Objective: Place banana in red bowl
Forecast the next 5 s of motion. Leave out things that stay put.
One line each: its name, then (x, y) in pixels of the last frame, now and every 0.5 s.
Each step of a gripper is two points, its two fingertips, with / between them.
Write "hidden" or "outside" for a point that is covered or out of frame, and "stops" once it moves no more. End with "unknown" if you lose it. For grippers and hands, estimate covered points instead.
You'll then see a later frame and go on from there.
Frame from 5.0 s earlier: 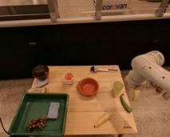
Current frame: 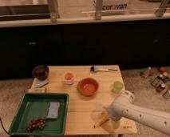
yellow banana: (103, 120) (102, 118) (101, 116) (101, 114) (100, 112) (99, 110) (99, 108) (98, 106) (98, 105) (97, 103) (96, 101)
robot gripper: (104, 108)/(115, 128) (103, 107)/(114, 126) (103, 105)/(112, 123) (102, 104)/(111, 120) (102, 103)/(110, 117) (101, 102)/(109, 114) (101, 101)/(107, 111) (101, 100)/(106, 108) (100, 99)/(105, 105) (100, 98)/(104, 103) (99, 96)/(103, 100)

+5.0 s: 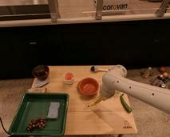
yellow banana: (96, 101) (96, 99) (95, 98) (94, 96) (93, 95) (92, 93) (91, 92) (90, 90) (90, 89) (89, 87) (88, 86)
robot gripper: (99, 96)/(103, 100) (98, 95)/(102, 98) (97, 93)/(101, 96) (96, 92)/(100, 95) (95, 90)/(99, 93) (94, 88)/(98, 91) (93, 87)/(97, 90) (92, 85)/(96, 88) (91, 84)/(95, 86) (91, 82)/(94, 85) (90, 80)/(93, 83)

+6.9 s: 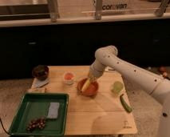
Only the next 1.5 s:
robot gripper: (88, 79)/(92, 82) (88, 79)/(92, 81) (88, 80)/(93, 83) (86, 77)/(97, 85)

